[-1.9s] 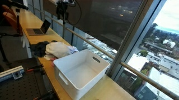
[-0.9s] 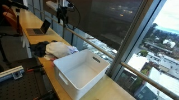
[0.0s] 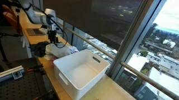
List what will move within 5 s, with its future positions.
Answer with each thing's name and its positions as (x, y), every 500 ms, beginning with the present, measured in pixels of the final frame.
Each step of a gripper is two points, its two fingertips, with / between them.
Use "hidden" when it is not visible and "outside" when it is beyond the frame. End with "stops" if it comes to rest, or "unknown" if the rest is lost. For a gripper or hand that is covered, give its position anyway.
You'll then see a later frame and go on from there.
cream knit garment: (57, 49) (56, 49) (51, 48) (46, 47) (47, 46) (53, 40) (63, 34) (76, 30) (94, 39) (105, 46) (109, 32)
purple patterned garment: (69, 50) (68, 49) (64, 48) (60, 48) (60, 48) (61, 47) (66, 45) (75, 43) (88, 56) (98, 65) (102, 49)
gripper: (56, 46)/(52, 43) (55, 49)/(51, 48) (49, 50)/(47, 49) (45, 48)/(45, 48) (47, 46)/(47, 46) (55, 37)/(55, 37) (63, 28)/(63, 28) (78, 22)/(78, 22) (99, 30)/(99, 30) (107, 41)/(107, 41) (112, 22)/(112, 22)

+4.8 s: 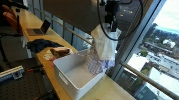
cream knit garment: (106, 42) (113, 16) (113, 5) (98, 16) (89, 18) (96, 6) (98, 5) (104, 3) (99, 12) (94, 21) (89, 33)
purple patterned garment: (100, 59) (105, 34) (105, 23) (95, 37) (86, 37) (91, 24) (92, 24) (97, 21) (94, 31) (89, 41) (86, 51)
gripper: (109, 33)/(109, 33) outside outside (101, 8)/(101, 8) (92, 11)/(92, 11) outside outside outside outside (99, 12)/(99, 12) (92, 23)/(92, 23)

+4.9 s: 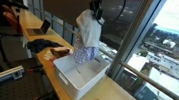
cream knit garment: (90, 28) (87, 46) (84, 63) (82, 75) stops
purple patterned garment: (86, 49) (85, 56) (83, 64) (82, 69) stops
gripper: (93, 21)/(93, 21) (93, 27)/(91, 24) (85, 27)/(81, 22) (67, 30)/(64, 26) (61, 36)/(58, 33) (61, 40)/(59, 37) (61, 44)/(59, 41) (62, 50)/(60, 46) (62, 54)/(60, 50) (61, 55)/(60, 51) (61, 56)/(60, 51)

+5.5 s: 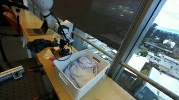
brown plush animal: (60, 52) (61, 51) (63, 49) (70, 50) (77, 51) (83, 52) (78, 61) (74, 69) stops
gripper: (61, 55)/(60, 52) (61, 53)/(60, 52) (62, 49)/(62, 48) (67, 36)/(67, 35) (75, 39)/(75, 38) (81, 52)/(82, 50) (82, 50)/(82, 45) (75, 41)/(74, 37) (62, 39)/(62, 35) (60, 42)/(59, 38) (61, 48)/(59, 44)

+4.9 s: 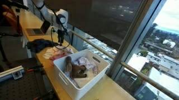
peach cloth: (62, 51) (62, 51) (61, 51) (61, 51) (63, 51) (69, 44) (83, 31) (96, 18) (103, 14) (104, 19) (100, 33)
beige cloth: (51, 54) (51, 54) (51, 54) (51, 54) (53, 53) (58, 50) (67, 45) (76, 40) (81, 40) (83, 43) (82, 51)
dark pink cloth: (56, 59) (56, 59) (56, 59) (56, 60) (56, 60) (58, 59) (63, 57) (68, 55) (70, 54) stops
gripper: (61, 46)/(59, 43) (59, 52)/(58, 49) (57, 57)/(56, 53) (58, 56)/(57, 54) (59, 56)/(59, 55) (64, 48)/(64, 48) (73, 36)/(73, 36) (87, 25)/(87, 25) outside (101, 9)/(101, 9) (93, 33)/(93, 33)

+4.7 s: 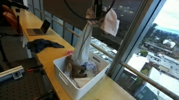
peach cloth: (105, 21) (95, 43) (86, 64) (85, 67) stops
beige cloth: (83, 44) (80, 57) (77, 70) (76, 72) stops
black garment: (43, 46) (43, 46) (43, 46) (43, 46) (43, 46) (43, 46) (43, 46) (44, 46) (50, 46) (54, 46) (57, 41)
gripper: (97, 22)/(97, 22) (91, 39)/(91, 39) (87, 44)/(87, 41) (76, 37)/(75, 33) (57, 38)/(55, 35) (42, 43)/(41, 39) (39, 44)/(38, 41) (42, 46)/(41, 45) (48, 46)/(48, 45) (54, 41)/(54, 40) (55, 34)/(55, 33)

